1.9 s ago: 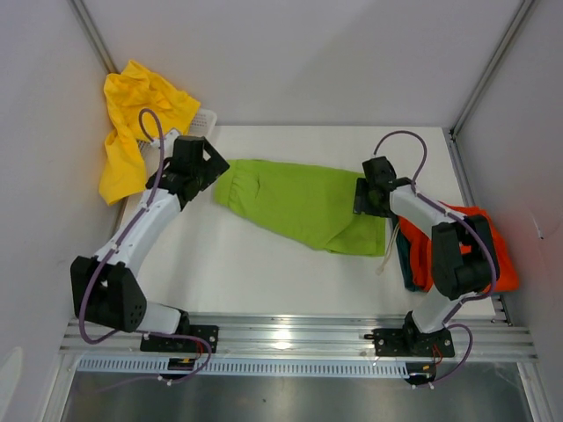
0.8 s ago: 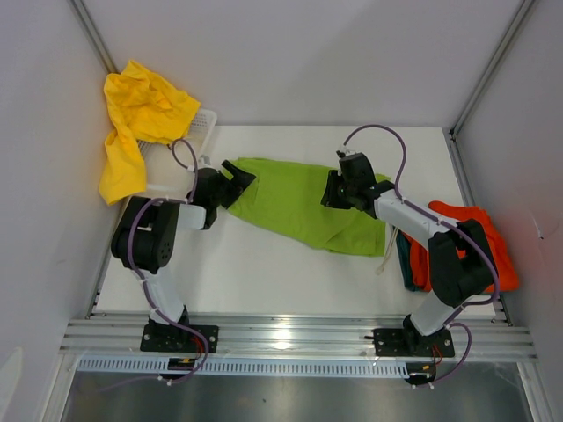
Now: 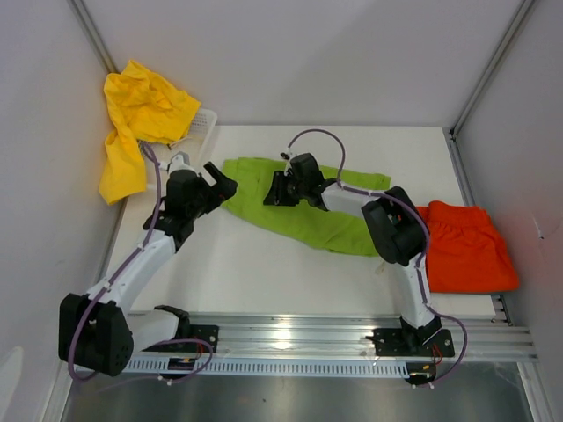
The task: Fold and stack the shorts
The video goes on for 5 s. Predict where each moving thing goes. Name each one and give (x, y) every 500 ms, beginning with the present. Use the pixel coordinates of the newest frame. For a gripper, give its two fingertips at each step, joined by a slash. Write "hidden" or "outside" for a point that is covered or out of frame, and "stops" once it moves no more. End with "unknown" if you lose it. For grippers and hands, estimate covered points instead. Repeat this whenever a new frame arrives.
lime green shorts: (308, 204) (308, 205) (306, 221) (309, 233) (311, 235) (311, 235) (311, 234) (311, 233) (312, 231) (321, 225) (324, 223)
robot's left gripper: (213, 198)/(235, 183) (198, 210)/(222, 196) (199, 220)/(224, 206) (199, 243)/(224, 230) (193, 232)/(218, 218) (159, 218)/(185, 199) (127, 211)/(156, 189) (134, 215)/(163, 194) (135, 215)/(165, 195) (166, 229)/(193, 212) (194, 238)/(217, 222)
robot's right gripper: (265, 203)/(272, 203) (251, 196)/(257, 199) (258, 219)/(265, 222) (250, 256)/(265, 256) (249, 267)/(268, 254) (239, 271)/(255, 249) (229, 285)/(236, 258) (233, 284)/(234, 260) (236, 268)/(236, 261) (249, 257)/(249, 257) (255, 251)/(255, 251)

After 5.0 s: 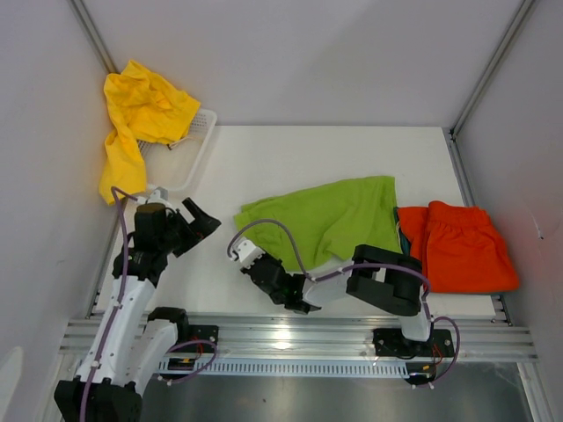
lime green shorts: (325, 222) (326, 222) (326, 222) (326, 222) (326, 222) (325, 221) (313, 221) (302, 221) (293, 227) (284, 234) (276, 240)
robot's left gripper: (196, 239)/(218, 222) (224, 249)/(240, 230) (242, 250)/(256, 230) (256, 243)/(266, 225) (257, 239)/(266, 223) (262, 230)/(263, 229) (259, 225)/(260, 224) (233, 220)/(234, 219) (220, 200)/(221, 199) (215, 200)/(217, 199) (219, 203)/(221, 203)
robot's right gripper: (256, 250)/(256, 250) (257, 248)/(257, 248) (257, 248)/(257, 248) (256, 250)/(256, 250) (256, 250)/(256, 250) (257, 247)/(257, 247) (252, 252)/(261, 245) (287, 223)/(287, 223) (280, 241)/(280, 241) (252, 253)/(252, 253) (266, 242)/(266, 242)

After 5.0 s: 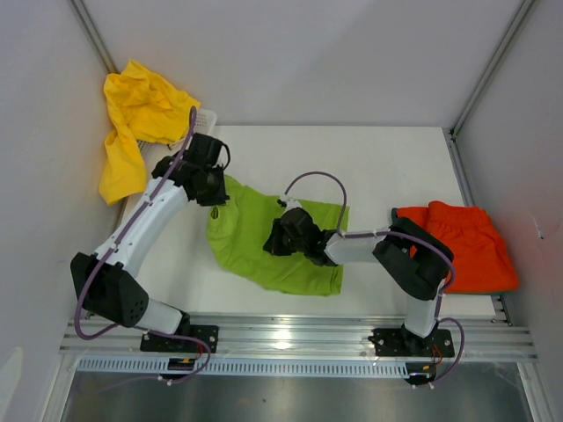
lime green shorts: (276, 240) (274, 243) (274, 246) (279, 249) (283, 247) (287, 246) (291, 245) (298, 242) (288, 241) (263, 244) (256, 244)
robot's left gripper: (221, 203)/(222, 203) (219, 204)/(221, 204) (224, 206)/(226, 206) (235, 210)/(237, 210) (250, 210)/(252, 210) (259, 213)/(261, 214) (259, 209)/(260, 209) (278, 207)/(280, 207) (287, 211)/(289, 212) (249, 220)/(251, 220) (242, 222)/(244, 222)
robot's right gripper: (264, 247)/(264, 247) (263, 223)/(263, 223) (263, 216)/(263, 216) (258, 207)/(258, 207) (259, 208)/(259, 208) (262, 205)/(262, 205) (296, 186)/(296, 186) (327, 229)/(327, 229) (317, 242)/(317, 242) (282, 239)/(282, 239) (283, 235)/(283, 235)

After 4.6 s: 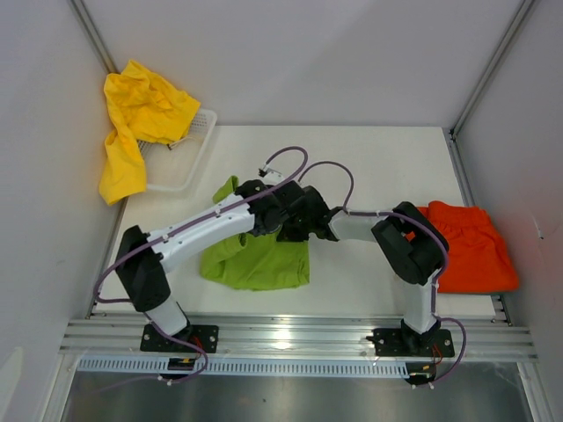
lime green shorts: (256, 244) (256, 243) (256, 242) (242, 243) (234, 244) (242, 243) (246, 239) (247, 236) (254, 238) (260, 238) (261, 238)
robot's left gripper: (239, 222)/(241, 222) (244, 222)/(246, 223) (249, 221)/(251, 222) (243, 222)/(244, 223) (226, 221)/(228, 221) (238, 223)/(239, 223) (237, 214)/(239, 215) (248, 220)/(249, 220) (255, 224)/(256, 225) (259, 229)/(261, 230) (260, 227)/(262, 227)
robot's right gripper: (278, 239)/(278, 239) (289, 231)/(289, 231) (296, 244)/(296, 244) (276, 244)/(276, 244) (273, 247)/(273, 247) (285, 247)/(286, 247) (278, 245)/(278, 245) (278, 245)/(278, 245) (286, 248)/(287, 248) (298, 244)/(306, 248) (308, 228)/(320, 234)

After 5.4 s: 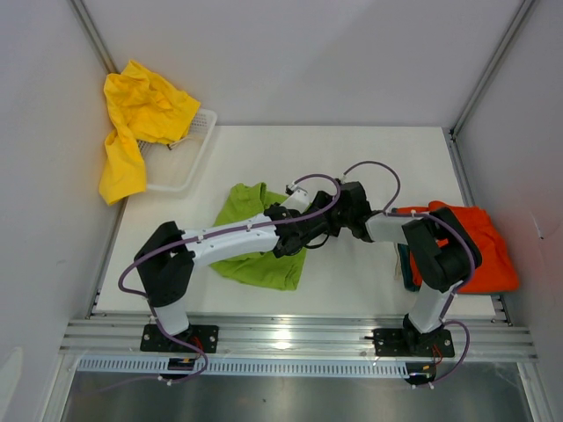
lime green shorts: (261, 238) (257, 234) (231, 236) stops
robot's left gripper: (260, 227)/(262, 227) (253, 225)/(255, 225) (235, 228)/(237, 228) (247, 229)/(248, 229) (248, 222)/(275, 235) (212, 214)/(243, 211) (221, 217)/(249, 212) (240, 204)/(269, 201) (245, 204)/(271, 199) (248, 206)/(267, 202) (234, 203)/(261, 200)
robot's right gripper: (298, 222)/(313, 229) (301, 221)/(301, 221) (271, 220)/(271, 220) (271, 219)/(271, 219) (271, 218)/(272, 218) (280, 211)/(294, 215) (283, 223)/(294, 226) (274, 222)/(283, 226) (275, 228)/(280, 231) (275, 225)/(276, 225) (273, 222)/(274, 223)

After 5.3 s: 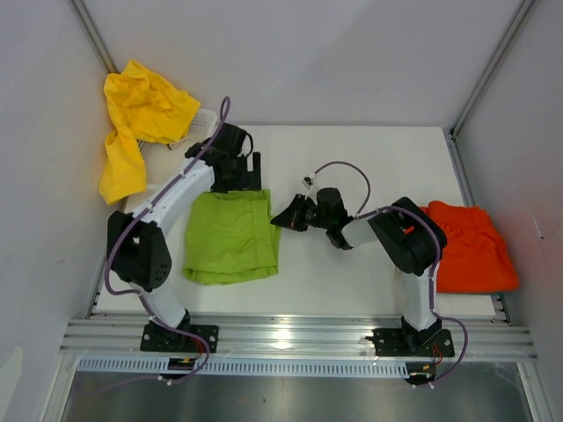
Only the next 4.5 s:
lime green shorts: (231, 236) (230, 237) (228, 238) (227, 239) (227, 240) (228, 240) (227, 244) (225, 248) stops
robot's left gripper: (229, 192)/(257, 191) (237, 197)/(262, 206) (246, 188)/(262, 208) (249, 197)/(262, 217) (253, 207)/(260, 218) (256, 207)/(257, 208) (253, 208)/(253, 208) (252, 210)/(252, 210) (252, 212)/(252, 212) (245, 211)/(245, 211)
robot's right gripper: (271, 222)/(272, 222) (270, 224)/(270, 224) (269, 225)/(269, 225) (269, 226)/(269, 226) (270, 225)/(270, 225) (268, 223)/(269, 223) (263, 218)/(263, 218) (243, 218)/(244, 218) (243, 220)/(249, 223) (266, 209)/(275, 213)

